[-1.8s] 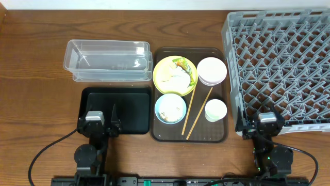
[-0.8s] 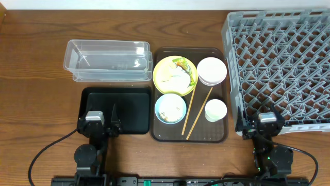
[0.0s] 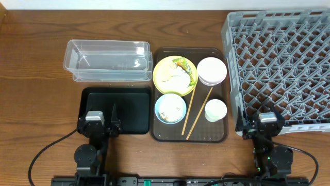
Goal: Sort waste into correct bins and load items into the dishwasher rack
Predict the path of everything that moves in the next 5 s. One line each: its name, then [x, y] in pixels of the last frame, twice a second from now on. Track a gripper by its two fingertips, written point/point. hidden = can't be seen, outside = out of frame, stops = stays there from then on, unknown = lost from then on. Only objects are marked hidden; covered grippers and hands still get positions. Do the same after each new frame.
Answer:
crumpled white napkin: [175, 79] [175, 79] [175, 79] [175, 79] hidden hidden hidden hidden hidden [127, 64] [127, 64]
green and yellow snack wrapper: [184, 72] [184, 72] [184, 72] [184, 72] [184, 72] [184, 72] [182, 75] [180, 76] [182, 76] [175, 69] [142, 46]
robot's left gripper: [93, 106]/[115, 106] [93, 105]/[116, 105] [97, 98]/[119, 97] [128, 66]/[148, 69] [171, 71]/[188, 80] [179, 84]/[181, 85] [140, 59]/[142, 59] [143, 62]/[157, 65] [175, 80]/[187, 84] [178, 83]/[178, 83] [133, 56]/[135, 56]
robot's right gripper: [240, 107]/[269, 104] [246, 103]/[275, 103] [245, 90]/[275, 90] [243, 89]/[272, 88] stops

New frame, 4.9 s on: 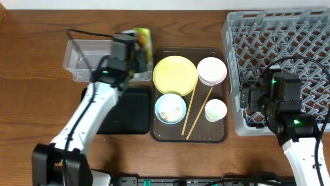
green and yellow snack wrapper: [143, 44] [137, 52] [131, 58] stops
light blue bowl: [170, 108] [170, 108] [170, 108] hidden hidden [150, 105] [133, 106] [129, 106] [129, 107] [129, 107] [141, 104]
rice food scraps: [170, 113] [170, 113] [170, 113] hidden hidden hidden [126, 112] [118, 116] [121, 117] stops
robot's left gripper: [141, 56]/[141, 56] [124, 62]/[134, 61] [172, 96]/[182, 100] [185, 116]/[190, 119] [185, 115]/[186, 116] [159, 101]/[159, 101] [135, 101]/[135, 101] [124, 97]/[124, 97] [123, 95]/[122, 94] [122, 94]/[122, 94] [132, 94]/[132, 94]

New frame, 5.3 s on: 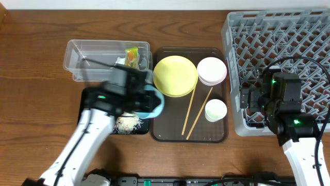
light blue bowl: [148, 102] [170, 109] stops
white cup: [216, 111] [216, 111] [216, 111] [213, 109] [200, 94] [185, 64] [198, 75] [198, 73] [207, 67] [269, 68] [274, 80]
robot's left gripper: [162, 102]/[162, 102] [183, 113]/[184, 114] [192, 89]/[202, 94] [205, 110]/[210, 113] [187, 85]/[188, 85] [177, 70]/[177, 70] [188, 80]/[188, 80] [186, 81]/[189, 79] [156, 86]/[165, 85] [112, 85]/[125, 82] [108, 85]/[122, 82]
robot's right gripper: [243, 90]/[271, 89] [243, 90]/[271, 89] [243, 90]/[271, 89] [243, 90]/[271, 89] [241, 88]/[269, 87] [204, 83]/[217, 71] [202, 86]/[205, 70] [203, 85]/[204, 75] [211, 74]/[217, 69] [268, 73]/[283, 75] [286, 91]/[301, 96]

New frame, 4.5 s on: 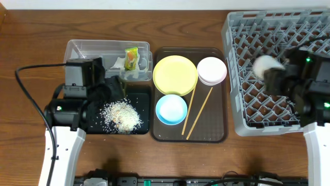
white cup: [269, 68] [274, 80] [280, 92] [281, 95] [282, 95] [282, 95] hidden hidden hidden hidden hidden
robot's right gripper: [268, 73]/[283, 75] [286, 91]/[301, 96] [274, 91]/[291, 97] [278, 79]/[284, 82] [275, 95]/[275, 95] [281, 92]/[281, 92] [289, 83]/[294, 85] [260, 92]/[260, 92] [253, 118]/[253, 118] [254, 119]/[254, 119] [252, 121]/[252, 121]

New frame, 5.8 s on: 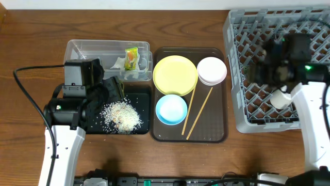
pale pink bowl: [211, 71] [211, 71] [210, 74] [214, 66] [234, 32] [262, 5] [257, 18] [260, 12] [254, 20] [247, 28] [244, 38]
robot's left gripper: [107, 87]/[123, 84] [107, 87]/[123, 84] [107, 87]/[123, 84] [107, 89]/[123, 85] [107, 89]/[123, 85] [107, 89]/[123, 85] [107, 89]/[123, 86] [107, 90]/[123, 86] [107, 90]/[123, 86] [107, 91]/[123, 87] [94, 100]/[111, 94]
robot's right gripper: [243, 70]/[256, 71] [216, 71]/[227, 71] [219, 80]/[227, 80] [223, 77]/[223, 77] [254, 25]/[254, 25] outside [271, 13]/[271, 13] [275, 9]/[275, 9] [266, 17]/[266, 17] [250, 38]/[256, 36] [208, 72]/[218, 68]

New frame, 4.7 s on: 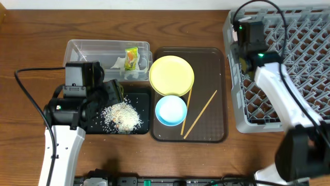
light blue bowl: [171, 111] [171, 111] [189, 89] [235, 36] [271, 8] hidden [287, 19] [272, 33] [269, 36] stops
robot's left gripper: [106, 92]/[122, 88] [91, 101]/[108, 95] stops
robot's right gripper: [240, 46]/[252, 43] [192, 90]/[201, 86] [184, 107]/[184, 107] [225, 50]/[225, 50] [317, 5]/[317, 5] [305, 16]/[305, 16] [298, 22]/[298, 22] [275, 38]/[281, 37] [231, 66]/[242, 66] [200, 106]/[209, 107] [203, 113]/[208, 114]

